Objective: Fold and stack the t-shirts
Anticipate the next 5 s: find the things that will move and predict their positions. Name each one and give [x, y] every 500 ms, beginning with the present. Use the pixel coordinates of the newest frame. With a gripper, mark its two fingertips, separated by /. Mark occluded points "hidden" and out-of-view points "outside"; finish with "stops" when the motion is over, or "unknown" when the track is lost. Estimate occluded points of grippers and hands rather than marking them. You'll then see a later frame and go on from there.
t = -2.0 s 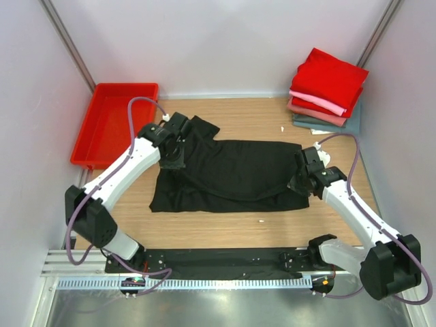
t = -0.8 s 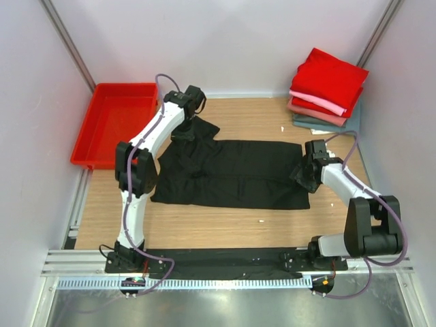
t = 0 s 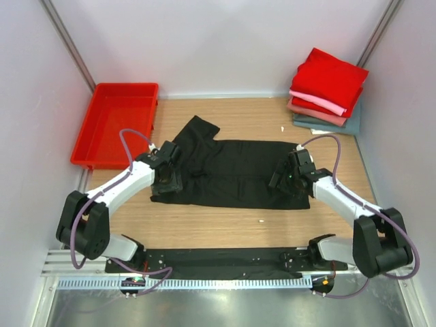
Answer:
robot's left gripper: [163, 193]/[177, 190] [170, 196]/[182, 193] [170, 207]/[183, 203] [181, 146]/[195, 143] [188, 123]/[199, 121] [192, 127]/[204, 126] [199, 127]/[199, 127] [184, 112]/[184, 112] [182, 125]/[182, 125] stops
robot's right gripper: [269, 185]/[286, 193] [269, 184]/[285, 192] [276, 194]/[295, 204] [273, 179]/[292, 188] [271, 183]/[290, 190] [269, 186]/[288, 192] [268, 185]/[287, 192] [279, 143]/[296, 152] [286, 144]/[303, 150] [291, 147]/[300, 150] [293, 145]/[293, 145]

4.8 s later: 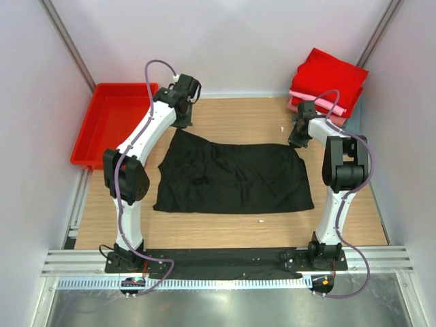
black t-shirt: [230, 176] [234, 176] [236, 182] [236, 186] [236, 187] [236, 187] [229, 184] [221, 183] [219, 185] [219, 184] [218, 179]
robot's left gripper: [180, 127]/[180, 127] [178, 135]/[178, 135] [171, 156]/[171, 156] [170, 170]/[170, 170] [158, 189]/[174, 190] [168, 194]/[181, 193] [180, 178]/[191, 178] [201, 135]/[214, 137] [188, 108]/[209, 110] [147, 166]/[168, 169] [142, 166]/[162, 167]
robot's right gripper: [292, 147]/[292, 147] [299, 137]/[299, 137] [300, 157]/[301, 157] [305, 156]/[305, 157] [303, 163]/[320, 173] [280, 162]/[293, 168] [255, 180]/[267, 183] [211, 229]/[227, 228] [228, 168]/[248, 171] [234, 169]/[249, 170] [219, 144]/[227, 145]

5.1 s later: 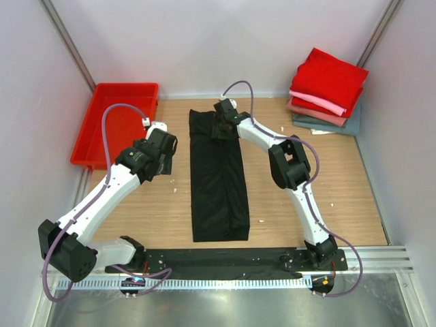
black t-shirt: [218, 178] [220, 167] stops
robot's left gripper: [142, 166]/[162, 167] [142, 166]/[162, 167] [144, 169]/[164, 170] [148, 181]/[167, 181] [149, 181]/[168, 181] [149, 181]/[168, 181] [148, 181]/[168, 181] [150, 182]/[169, 182] [169, 206]/[187, 204] [177, 221]/[193, 218] [185, 225]/[200, 222]
robot's right gripper: [215, 137]/[223, 137] [212, 126]/[225, 127] [242, 143]/[253, 145] [243, 209]/[253, 209] [243, 211]/[253, 212] [245, 213]/[248, 213] [229, 209]/[229, 209] [218, 220]/[234, 214] [247, 210]/[263, 211] [241, 217]/[253, 218] [249, 219]/[249, 219]

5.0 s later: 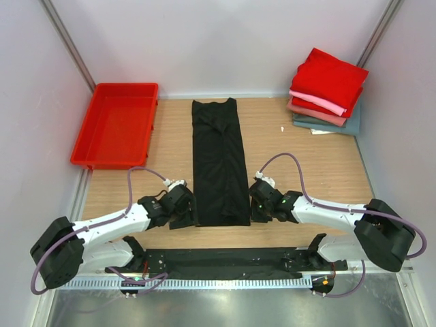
black t-shirt: [220, 165] [220, 165] [222, 169] [221, 163] [219, 148] [218, 144] stops
robot's left gripper: [186, 225]/[200, 222] [200, 221]/[200, 221] [201, 225]/[201, 225] [202, 208]/[202, 208] [196, 172]/[196, 172] [192, 150]/[192, 150] [194, 131]/[200, 130] [174, 141]/[191, 138] [178, 178]/[193, 173] [183, 181]/[196, 175] [192, 176]/[195, 175]
robot's right gripper: [249, 219]/[249, 219] [249, 219]/[249, 219] [253, 223]/[253, 223] [246, 205]/[246, 205] [244, 163]/[244, 163] [244, 149]/[244, 149] [235, 130]/[244, 131] [244, 142]/[261, 146] [239, 168]/[252, 173] [239, 171]/[244, 173] [241, 173]/[241, 173]

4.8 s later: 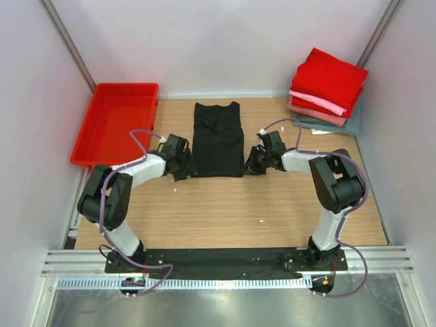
black t-shirt: [218, 142] [221, 149] [226, 168] [229, 177] [226, 170] [224, 164] [229, 147] stops
robot's left gripper: [187, 178]/[197, 173] [200, 188]/[200, 188] [199, 212]/[199, 212] [202, 189]/[202, 189] [197, 157]/[197, 157] [197, 152]/[197, 152] [197, 119]/[212, 114] [185, 133]/[201, 127] [185, 149]/[201, 144] [203, 140]/[213, 135] [211, 139]/[211, 139]
robot's right gripper: [241, 173]/[241, 173] [246, 183]/[246, 183] [261, 207]/[261, 207] [260, 190]/[260, 190] [254, 165]/[254, 165] [251, 155]/[251, 155] [243, 112]/[260, 117] [247, 133]/[264, 140] [249, 135]/[264, 143] [244, 130]/[257, 138] [239, 132]/[249, 139]

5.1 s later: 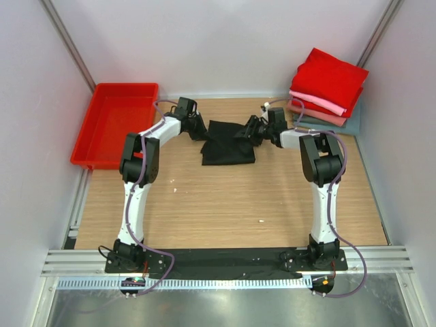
black t-shirt: [228, 144] [227, 145] [237, 136] [258, 95] [297, 69] [315, 70] [321, 79] [331, 78] stops
robot's left gripper: [212, 139]/[212, 139] [201, 143]/[215, 136] [159, 149]/[179, 144] [146, 184]/[166, 180] stops
robot's right gripper: [235, 138]/[241, 142] [237, 144]/[238, 145] [247, 126]/[248, 127] [259, 84]/[260, 85] [303, 53]/[303, 54] [325, 62]/[326, 63] [342, 73]/[343, 75] [347, 71]/[350, 76] [354, 77]/[363, 93] [379, 81]/[384, 101] [374, 44]/[375, 46]

